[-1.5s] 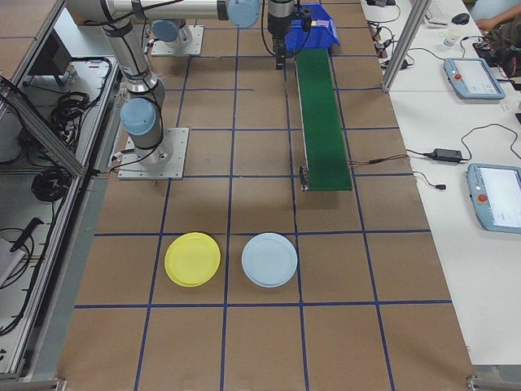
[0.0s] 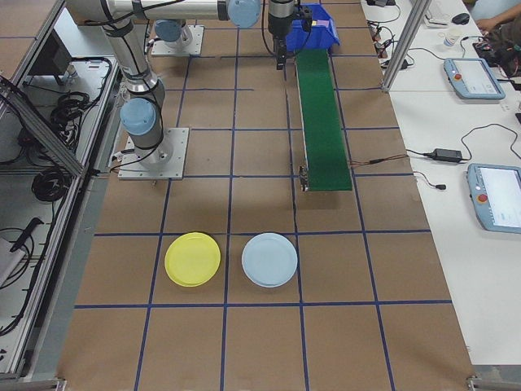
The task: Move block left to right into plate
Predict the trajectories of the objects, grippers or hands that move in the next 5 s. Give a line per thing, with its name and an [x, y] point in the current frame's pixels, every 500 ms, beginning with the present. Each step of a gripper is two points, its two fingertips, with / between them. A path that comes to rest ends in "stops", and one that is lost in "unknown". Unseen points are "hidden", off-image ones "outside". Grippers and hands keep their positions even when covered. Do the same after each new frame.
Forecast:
yellow block: hidden hidden hidden hidden hidden hidden hidden [312, 14] [311, 32] [310, 46] [311, 52]
robot's left gripper: outside [306, 0]/[305, 12] [313, 10]/[311, 21] [312, 18]/[310, 29] [311, 26]/[309, 34] [310, 27]/[309, 33] [312, 7]/[312, 13] [310, 13]/[310, 19] [310, 36]/[309, 43] [311, 39]/[309, 51] [313, 33]/[312, 45]

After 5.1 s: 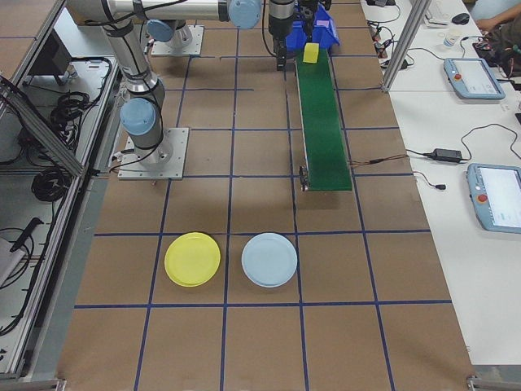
yellow block: [311, 53] [312, 57] [313, 62] [313, 68] [314, 73] [315, 78] [316, 82] [317, 88] [318, 94] [319, 99] [319, 104]
purple block: hidden hidden hidden hidden hidden hidden [324, 26] [319, 31] [314, 35] [311, 43] [310, 52]
robot's left gripper: [314, 31]/[312, 43] [319, 10]/[318, 22] [322, 0]/[320, 12] [327, 9]/[325, 20] [327, 19]/[325, 29] [326, 28]/[324, 34] [327, 24]/[326, 30] [325, 8]/[325, 14] [319, 24]/[320, 30] [313, 42]/[313, 52] [315, 39]/[315, 50]
robot's right gripper: [278, 53]/[280, 70] [279, 53]/[281, 70] [293, 60]/[296, 78] [313, 77]/[315, 97] [325, 91]/[328, 112] [324, 98]/[327, 119] [325, 98]/[327, 119] [326, 99]/[329, 121] [329, 107]/[330, 129] stops

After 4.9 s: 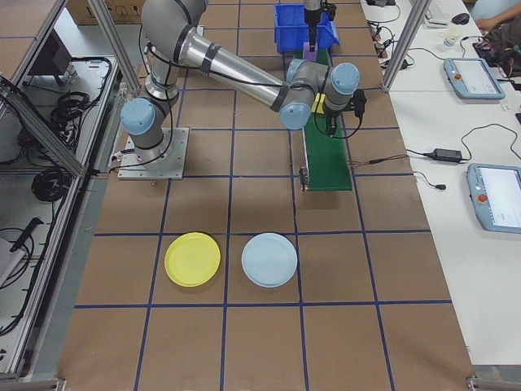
yellow block: [319, 103] [320, 108] [320, 114] [321, 119] [322, 125] [322, 132] [321, 137] [320, 143] [294, 172] [251, 209] [204, 244]
purple block: [310, 51] [311, 56] [312, 60] [313, 64] [314, 69] [315, 74] hidden hidden [317, 92] [317, 95] [317, 100]
robot's left gripper: [315, 41]/[314, 52] [309, 19]/[308, 30] outside/[289, 7] outside outside outside stops
robot's right gripper: [329, 108]/[329, 130] [328, 109]/[329, 131] [329, 110]/[328, 132] [330, 111]/[328, 132] [329, 113]/[328, 134] [331, 118]/[329, 139] [328, 136]/[328, 143] [327, 141]/[327, 147] [303, 165]/[303, 170] [253, 217]/[253, 223] [213, 239]/[211, 245]

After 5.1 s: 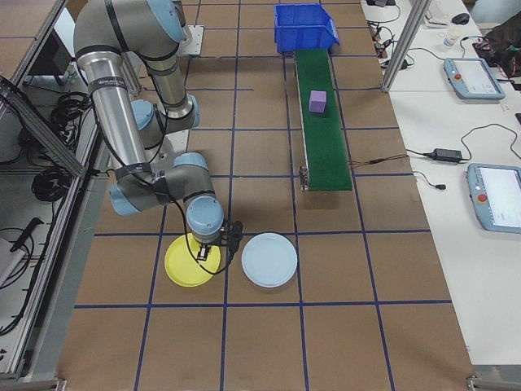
yellow block: [198, 248] [189, 253] [183, 256] stops
purple block: [317, 101] [318, 107] [319, 113] [320, 118] [321, 124] [322, 131] [323, 138] [323, 144] [322, 148] [322, 153] [310, 172]
robot's right gripper: [210, 240]/[208, 247] [199, 239]/[195, 252] [198, 233]/[189, 260] [199, 233]/[190, 260] [244, 205]/[242, 232] [304, 161]/[305, 185] [328, 140]/[326, 162] [334, 131]/[328, 152] [333, 143]/[330, 154] [324, 155]/[323, 160] [322, 161]/[323, 167]

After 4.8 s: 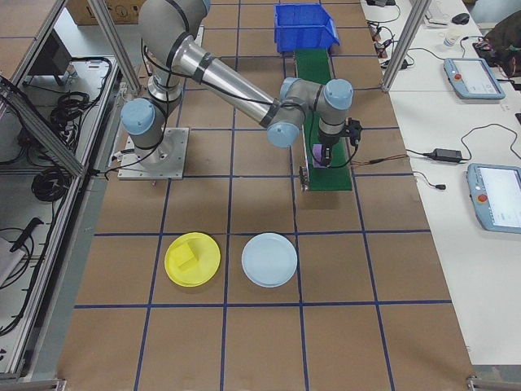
purple block: [322, 156] [295, 192] [268, 228] [248, 256] [258, 248] [266, 242] stops
robot's right gripper: [325, 156]/[325, 161] [310, 188]/[311, 195] [264, 237]/[265, 247] [251, 247]/[252, 265] [267, 237]/[269, 263] [272, 233]/[274, 260] [284, 199]/[290, 224] [287, 135]/[290, 157] [278, 63]/[281, 80] [274, 40]/[275, 57] [275, 50]/[276, 66]

